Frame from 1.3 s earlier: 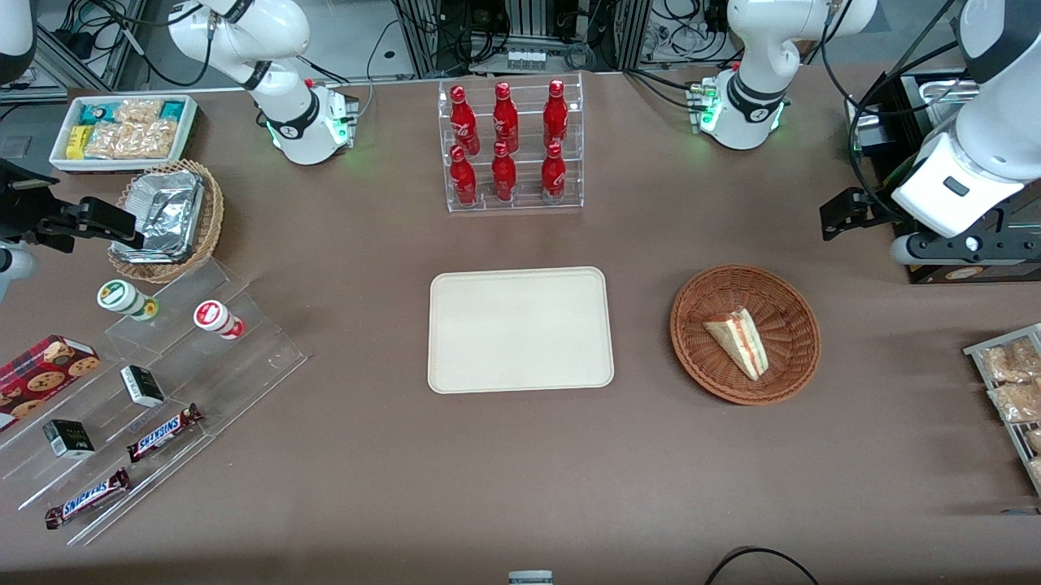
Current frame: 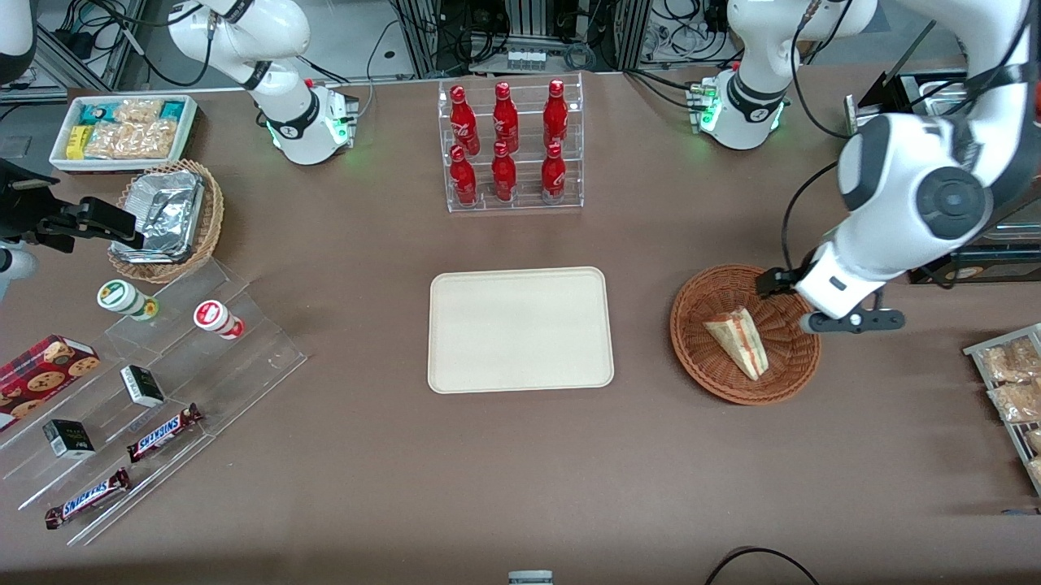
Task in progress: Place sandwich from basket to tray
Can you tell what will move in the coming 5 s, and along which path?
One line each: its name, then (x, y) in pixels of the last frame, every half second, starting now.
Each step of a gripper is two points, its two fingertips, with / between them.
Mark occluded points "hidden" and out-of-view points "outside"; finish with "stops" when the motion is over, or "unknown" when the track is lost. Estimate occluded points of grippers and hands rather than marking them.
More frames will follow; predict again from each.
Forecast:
triangular sandwich: (738, 343) (738, 343) (739, 343) (740, 346) (741, 348) (727, 349) (672, 346) (603, 342) (557, 339) (520, 336) (520, 336)
gripper: (764, 295)/(817, 293) (746, 322)/(790, 306) (736, 334)/(768, 306) (721, 336)/(750, 308) (727, 330)/(738, 320) (735, 333)/(740, 328) (660, 318)/(667, 315) (577, 308)/(584, 306) (522, 304)/(528, 303) (516, 311)/(523, 310) (513, 316)/(522, 313)

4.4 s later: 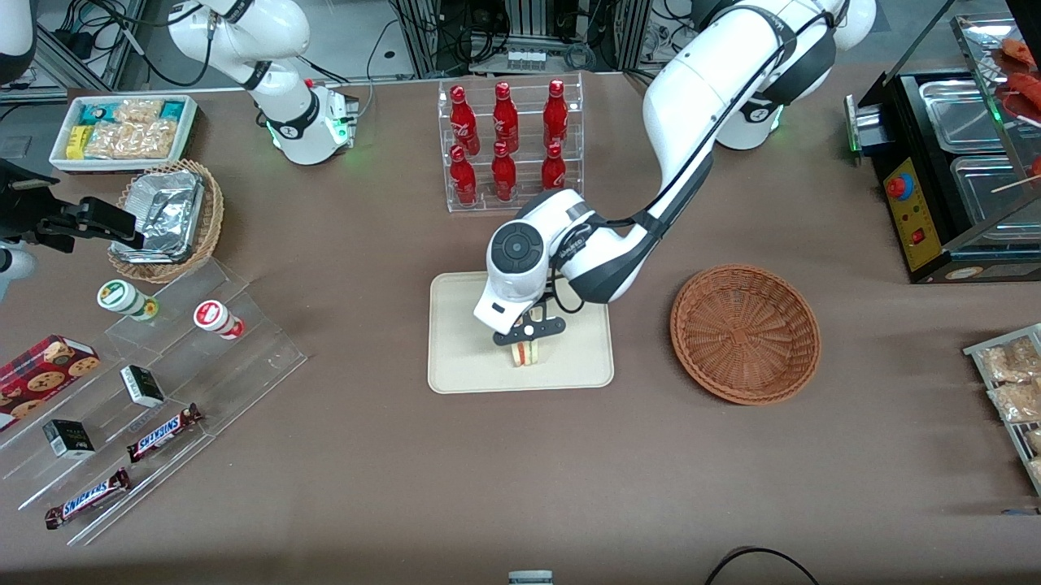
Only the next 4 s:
gripper: (516, 310)/(523, 308) (514, 315)/(522, 313) (498, 321)/(528, 314) (514, 321)/(563, 311) (597, 339)/(648, 329) (674, 336)/(730, 331) (733, 298)/(791, 300) (814, 249)/(878, 252) (853, 229)/(921, 230)

